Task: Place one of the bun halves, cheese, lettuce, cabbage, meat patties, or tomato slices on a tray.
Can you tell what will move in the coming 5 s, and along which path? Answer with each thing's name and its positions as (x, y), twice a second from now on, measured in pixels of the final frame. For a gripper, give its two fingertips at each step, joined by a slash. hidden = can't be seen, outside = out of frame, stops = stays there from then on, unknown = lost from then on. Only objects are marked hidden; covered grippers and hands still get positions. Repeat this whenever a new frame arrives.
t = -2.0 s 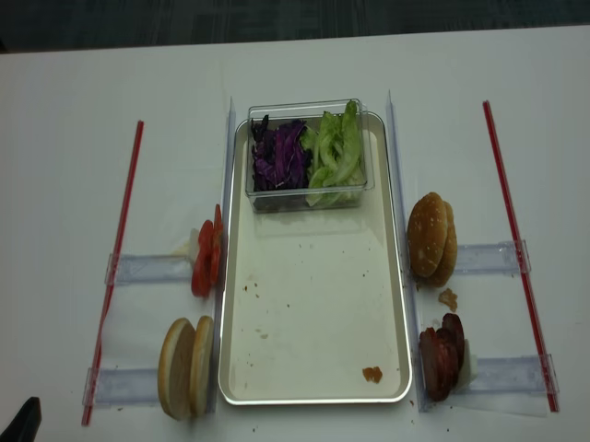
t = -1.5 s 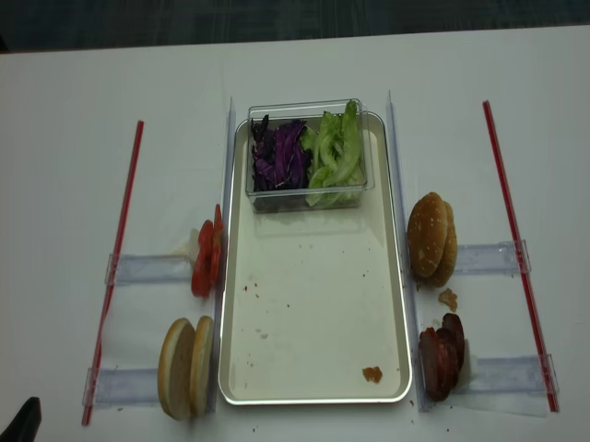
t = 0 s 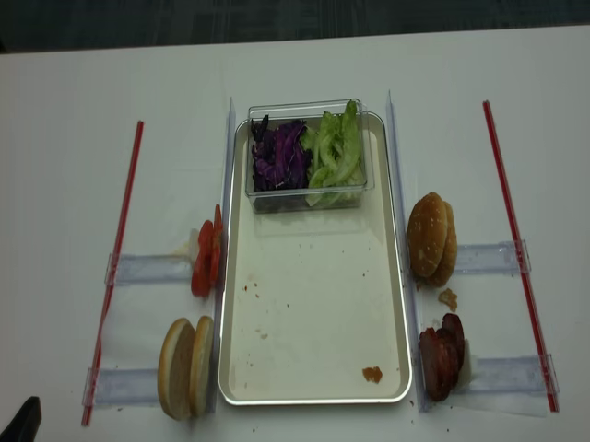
robot's left gripper: outside outside outside outside/(13, 394) outside/(32, 402) (8, 392)/(60, 389) (44, 355)/(94, 352) (100, 335)/(148, 337) (161, 336)/(210, 342) (192, 343)/(232, 346) (187, 343)/(222, 346)

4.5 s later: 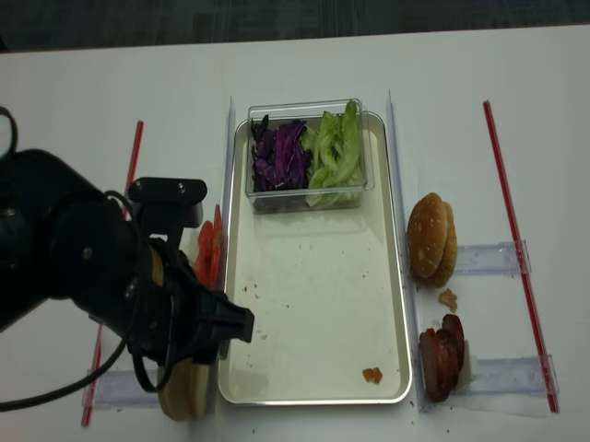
pale bun half: (201, 367) (201, 367) (201, 367) (200, 367) (200, 368) (199, 368) (198, 358) (204, 328) (232, 301) (269, 282) (306, 268)
robot's left gripper: (192, 343)/(232, 346) (187, 343)/(222, 346) (190, 347)/(222, 350) (196, 350)/(217, 352) (198, 352)/(212, 354) (198, 352)/(209, 353) (200, 342)/(210, 344) (197, 306)/(207, 307) (230, 279)/(240, 279) (285, 270)/(294, 269) (326, 261)/(333, 258)

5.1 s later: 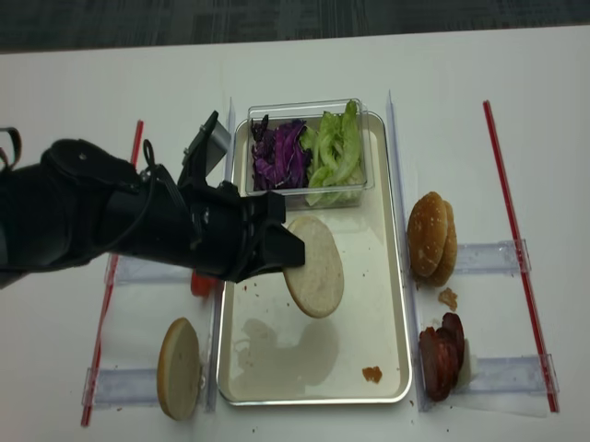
pale bun half: (313, 266) (317, 285) (317, 296) (316, 305) (315, 306) (319, 316) (323, 318) (328, 321) (332, 324) stops
robot's left gripper: (332, 260)/(339, 257) (335, 278)/(341, 275) (334, 289)/(339, 286) (333, 294)/(338, 291) (331, 295)/(337, 292) (332, 305)/(337, 303) (325, 307)/(341, 299) (324, 307)/(342, 299) (324, 303)/(343, 295) (323, 297)/(343, 291) (308, 298)/(329, 296)

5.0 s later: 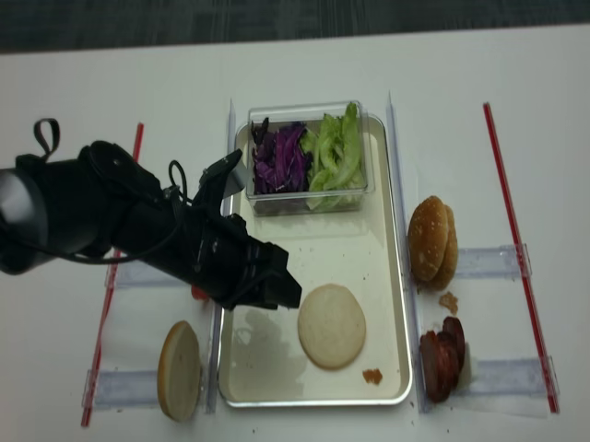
robot's left gripper: (308, 298)/(329, 296) (285, 301)/(309, 301) (250, 298)/(275, 300) (210, 265)/(237, 268) (181, 257)/(209, 262) (167, 252)/(196, 258) (110, 224)/(146, 227) (58, 244)/(97, 245) (46, 313)/(86, 314) (44, 361)/(83, 363) (45, 393)/(84, 395)

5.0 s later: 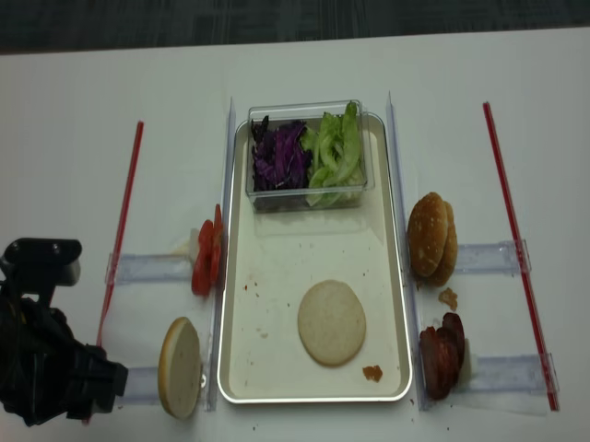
robot's left gripper: (45, 391)/(84, 393) (40, 390)/(80, 392) (22, 369)/(64, 373) (0, 356)/(45, 362) outside/(40, 361) outside/(43, 353) outside/(27, 400) outside/(13, 408) outside/(6, 406) stops

